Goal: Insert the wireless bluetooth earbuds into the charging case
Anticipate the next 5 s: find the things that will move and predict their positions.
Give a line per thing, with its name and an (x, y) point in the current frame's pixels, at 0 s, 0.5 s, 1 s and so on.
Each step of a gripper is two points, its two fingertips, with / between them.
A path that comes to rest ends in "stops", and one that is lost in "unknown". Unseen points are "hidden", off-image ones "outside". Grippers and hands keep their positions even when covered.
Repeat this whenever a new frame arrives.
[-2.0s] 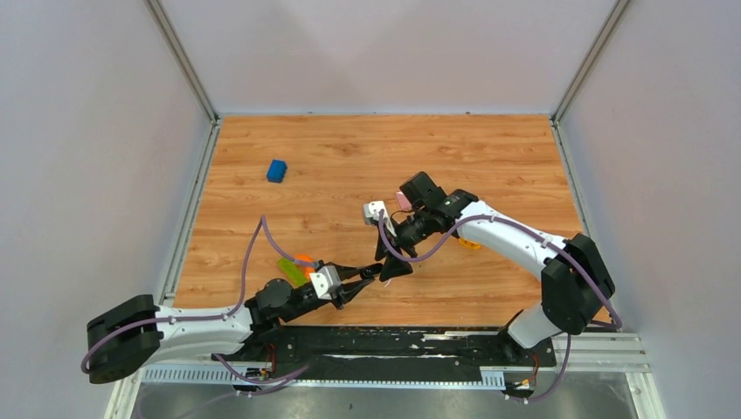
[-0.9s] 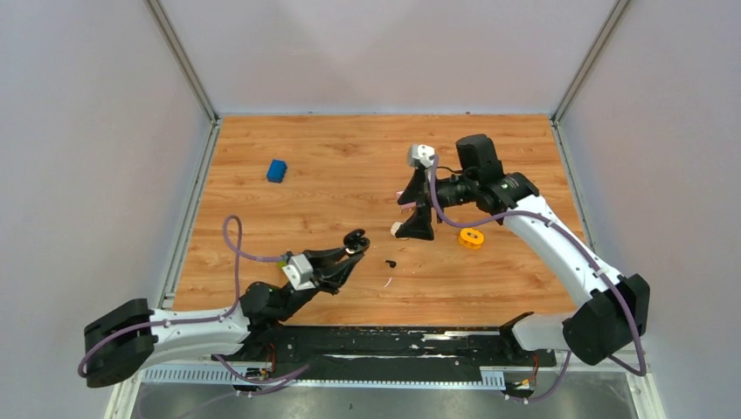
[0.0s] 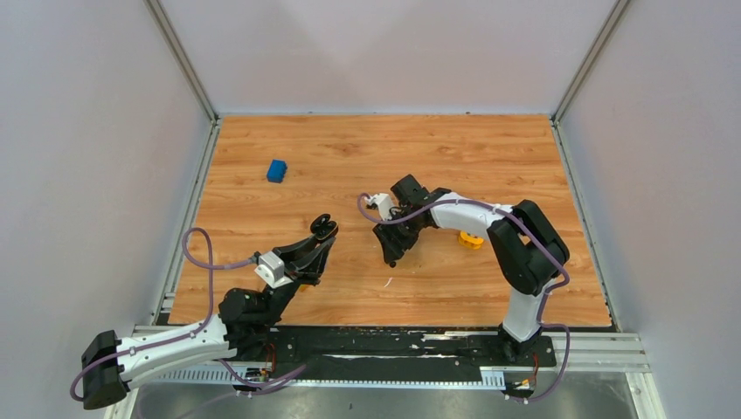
black earbud: (391, 264) hidden hidden hidden hidden hidden (406, 263) (406, 263) hidden hidden hidden
robot's right gripper: (386, 260)/(394, 251) (388, 261)/(392, 252) (394, 266)/(399, 255) (400, 281)/(411, 252) (403, 272)/(412, 252) (412, 262)/(421, 244) (417, 252)/(418, 236) (411, 260)/(407, 246) (409, 265)/(405, 253) (407, 267)/(403, 257) (406, 267)/(403, 259)

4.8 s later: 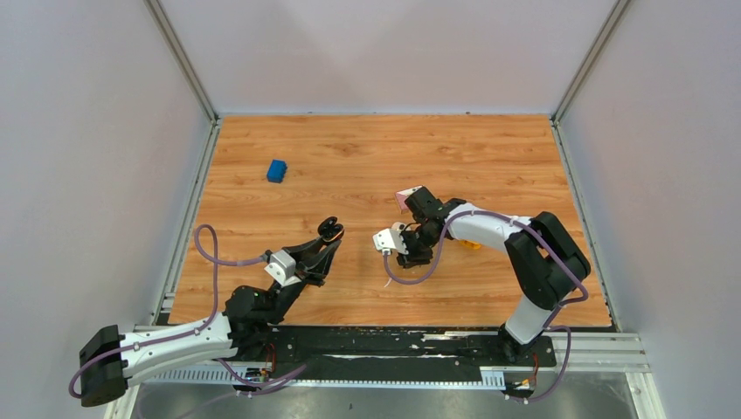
black charging case: (331, 229) (332, 230) (336, 231) (336, 231) (335, 231) (335, 230) (335, 230) (341, 233) stops
robot's left gripper: (334, 234)/(340, 239) (334, 234)/(340, 239) (338, 236)/(344, 241) (339, 236)/(345, 241) (338, 235)/(344, 240) (338, 235)/(344, 240) (338, 235)/(344, 240) (342, 238)/(348, 242) stops
robot's right gripper: (406, 267)/(403, 258) (406, 266)/(404, 260) (407, 251)/(405, 246) (411, 263)/(408, 249) (406, 258)/(405, 247) (406, 258)/(406, 250) (405, 262)/(404, 256) (410, 252)/(409, 248) (415, 251)/(414, 240) (410, 252)/(416, 242) (412, 264)/(418, 253)

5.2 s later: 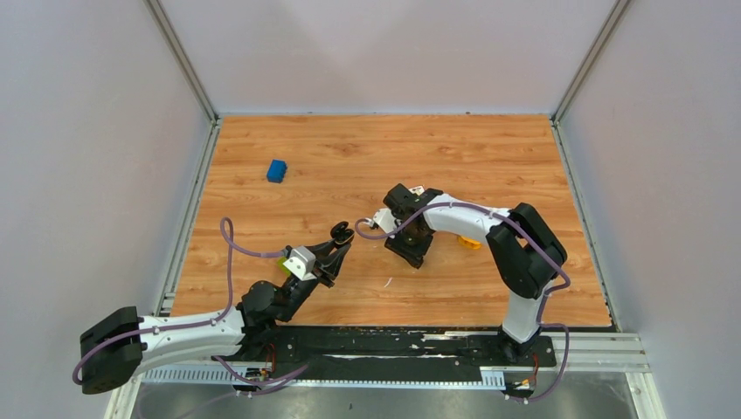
black charging case: (342, 234) (342, 234) (340, 234) (340, 234) (343, 236) (361, 249) (379, 257) stops
robot's left gripper: (343, 238)/(349, 242) (343, 238)/(349, 243) (342, 238)/(348, 242) (342, 238)/(348, 243) (342, 238)/(348, 243) (357, 248)/(363, 253) (382, 263)/(386, 270) stops
robot's right gripper: (414, 265)/(419, 256) (421, 262)/(425, 255) (422, 261)/(425, 255) (425, 262)/(428, 255) (425, 263)/(427, 258) (408, 248)/(409, 242) (380, 252)/(378, 244) (375, 261)/(372, 254) (372, 258)/(369, 250) stops

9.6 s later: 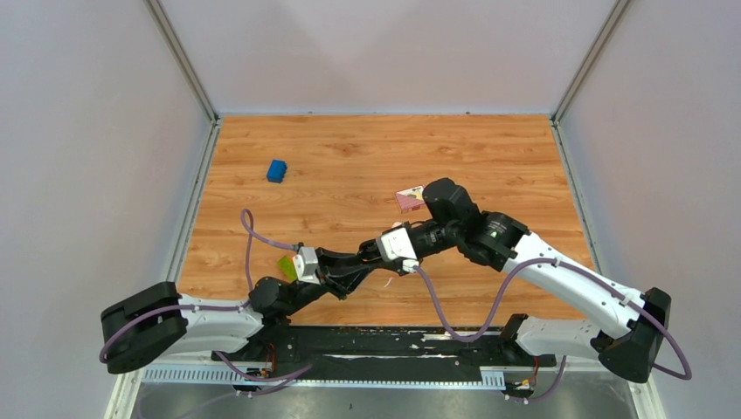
black charging case: (368, 253) (367, 250) (359, 243) (357, 242) (357, 243) (355, 243) (353, 244) (357, 249) (362, 255) stops
robot's left gripper: (374, 255)/(377, 261) (371, 256)/(375, 262) (358, 246)/(363, 252) (356, 243)/(361, 249) (357, 243)/(363, 249) (356, 242)/(362, 248) (355, 242)/(360, 248) (360, 248)/(365, 254) (367, 255)/(371, 261) stops
robot's right gripper: (371, 266)/(366, 253) (377, 262)/(374, 248) (370, 202)/(379, 180) (363, 230)/(370, 218) (355, 247)/(363, 237) (350, 247)/(358, 239) (350, 244)/(353, 241) (356, 248)/(358, 244) (373, 255)/(371, 249) (379, 257)/(377, 251) (382, 259)/(377, 247)

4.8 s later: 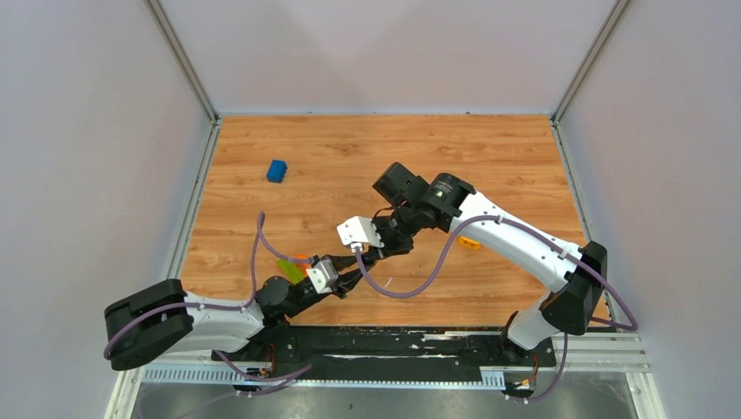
robot's right gripper: (381, 257)/(377, 248) (384, 260)/(376, 243) (385, 247)/(377, 213) (385, 250)/(380, 217) (382, 253)/(377, 223) (383, 259)/(378, 230) (381, 259)/(376, 232) (380, 257)/(376, 232) (381, 257)/(378, 232) (386, 256)/(384, 231) (388, 256)/(385, 231)

